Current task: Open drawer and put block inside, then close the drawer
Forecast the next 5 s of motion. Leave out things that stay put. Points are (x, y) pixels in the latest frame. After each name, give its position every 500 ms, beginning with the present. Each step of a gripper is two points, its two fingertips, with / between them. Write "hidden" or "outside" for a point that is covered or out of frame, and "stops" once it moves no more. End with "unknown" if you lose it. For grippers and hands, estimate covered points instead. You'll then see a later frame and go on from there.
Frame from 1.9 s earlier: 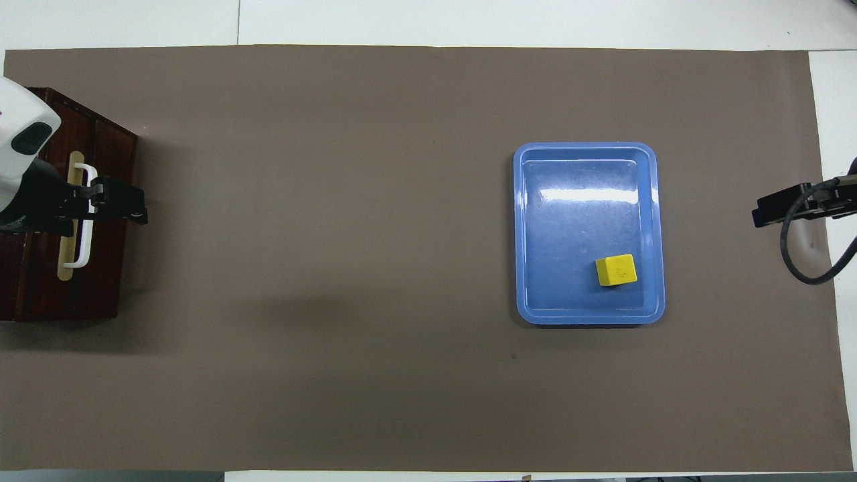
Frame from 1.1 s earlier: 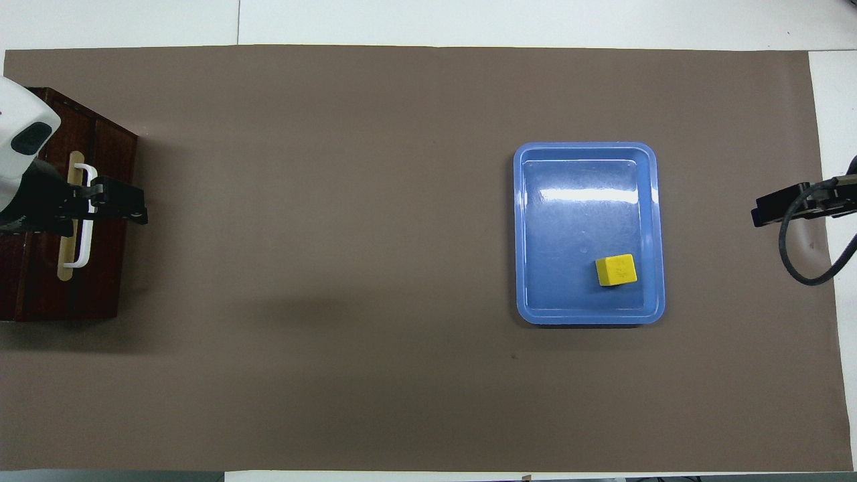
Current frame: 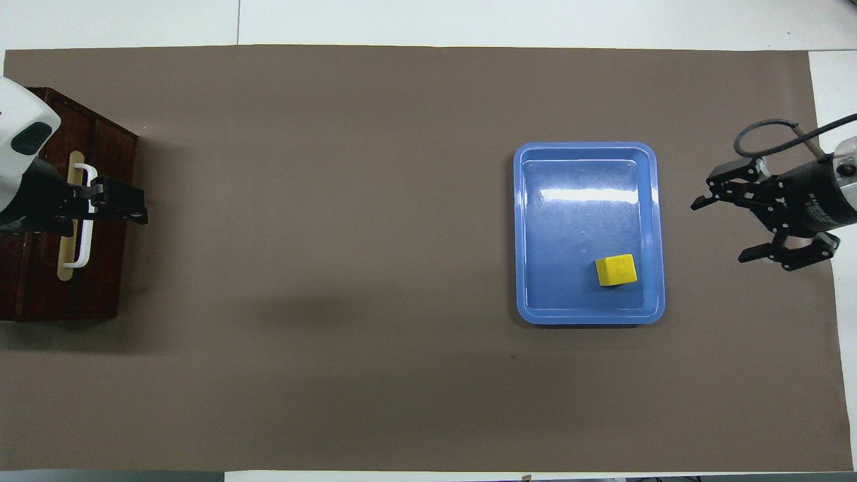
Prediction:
yellow block: (616, 270) (616, 270) (616, 270) (616, 270) (616, 270) (616, 270) (616, 270) (616, 270) (614, 264) (615, 257) (618, 224)
robot's right gripper: (738, 254)/(694, 206) (681, 248)/(664, 194) (644, 258)/(633, 209) (635, 267)/(620, 221) (638, 276)/(621, 229) (634, 284)/(617, 238) (634, 284)/(617, 238) (634, 283)/(617, 239) (626, 277)/(615, 246) (623, 271)/(614, 244) (630, 235)/(623, 205)

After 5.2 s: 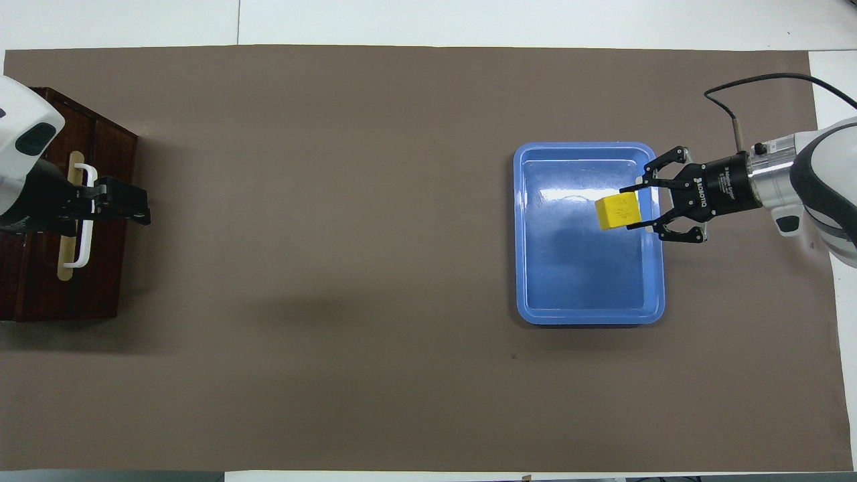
yellow block: (619, 210) (594, 190) (552, 185) (547, 184) (545, 178) (545, 177) (545, 177) (545, 177) (543, 177) (532, 177) (441, 176)
wooden drawer with white handle: (24, 210) (24, 210) (24, 210) (24, 210) (24, 210) (35, 211) (75, 212) (97, 213) stops
robot's left gripper: (141, 214)/(71, 225) (148, 198)/(75, 205) (150, 196)/(81, 187) (131, 192)/(67, 179) (140, 202)/(78, 189) (152, 205)/(91, 194) (207, 213)/(149, 200) (225, 218)/(170, 204) (229, 205)/(168, 195) (257, 181)/(193, 199) (309, 157)/(285, 219)
robot's right gripper: (627, 225)/(621, 194) (604, 202)/(598, 167) (557, 203)/(551, 167) (559, 202)/(552, 166) (554, 195)/(549, 159) (554, 194)/(548, 157) (554, 194)/(548, 157) (554, 194)/(548, 157) (554, 194)/(548, 157) (539, 194)/(533, 157) (447, 196)/(444, 157)

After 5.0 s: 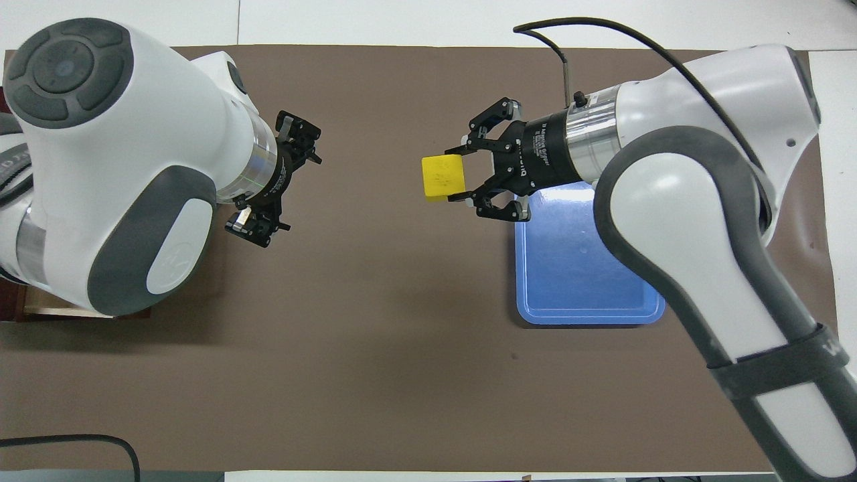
yellow block: (443, 175) (418, 178) (387, 192) (373, 202) (374, 204) (374, 204) (375, 201) (376, 198) (366, 190) (300, 171) (149, 160)
robot's left gripper: (310, 159)/(281, 220) (305, 157)/(311, 222) (328, 164)/(334, 227) (330, 164)/(336, 228) (342, 164)/(346, 227) (355, 169)/(358, 231) (360, 182)/(361, 219) (360, 182)/(362, 219) (356, 176)/(359, 212) (291, 150)/(290, 186) (150, 137)/(141, 173)
robot's right gripper: (452, 195)/(448, 157) (424, 198)/(424, 159) (385, 219)/(385, 181) (380, 222)/(381, 185) (381, 224)/(382, 187) (381, 224)/(382, 188) (384, 219)/(385, 182) (384, 219)/(385, 182) (382, 236)/(386, 172) (400, 225)/(405, 162) (588, 171)/(584, 102)

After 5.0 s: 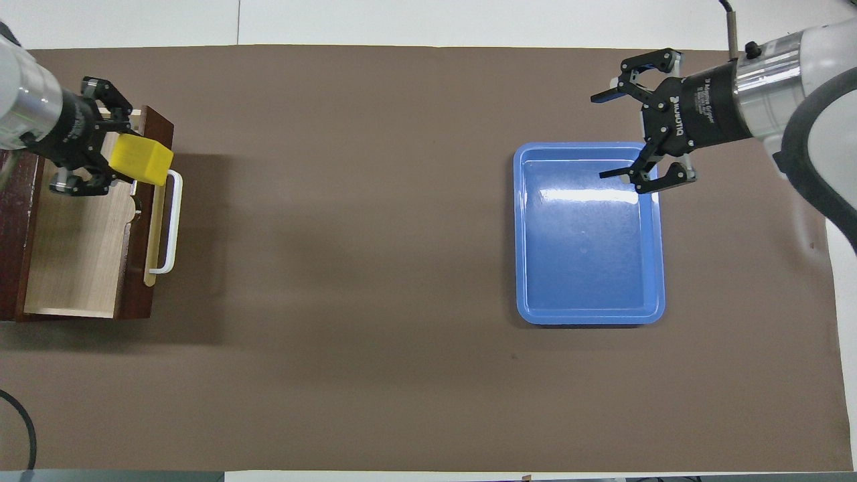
yellow block: (141, 159) (73, 177) (98, 198) (109, 206) (110, 210) (110, 210) (110, 210) hidden (100, 210) (65, 207) hidden
wooden drawer with white handle: (100, 213) (100, 213) (100, 213) (100, 213) (100, 213) (100, 213) (100, 213) (99, 213) (90, 213) (58, 212) (32, 210)
robot's left gripper: (140, 138)/(131, 174) (65, 154)/(55, 188) (87, 179)/(80, 210) (101, 190)/(97, 221) (100, 185)/(95, 230) (82, 156)/(77, 217) (162, 171)/(153, 231) (159, 184)/(149, 240) (140, 184)/(130, 240) (94, 182)/(85, 238) (53, 186)/(43, 243)
robot's right gripper: (597, 171)/(591, 102) (730, 190)/(683, 144) (841, 210)/(765, 201) (840, 252)/(764, 251) (832, 231)/(759, 230) (842, 228)/(767, 226) (841, 226)/(767, 225) (841, 223)/(767, 222) (844, 222)/(768, 221) (842, 232)/(766, 231) (842, 232)/(766, 232)

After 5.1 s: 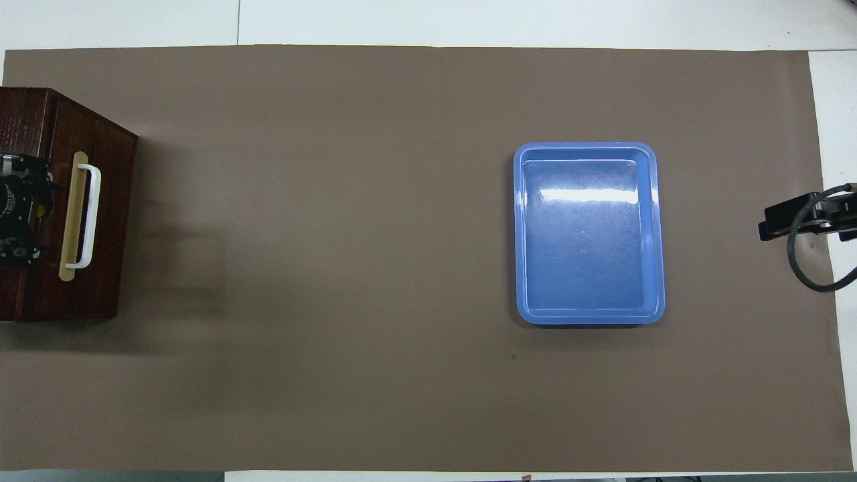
robot's left gripper: (50, 187)/(40, 243) (46, 187)/(37, 244) (45, 185)/(32, 243) (86, 199)/(51, 255) (117, 224)/(54, 256) (149, 214)/(82, 239) (125, 223)/(54, 226) (117, 215)/(48, 217) (127, 215)/(59, 218) (131, 209)/(63, 211) (120, 203)/(53, 207)

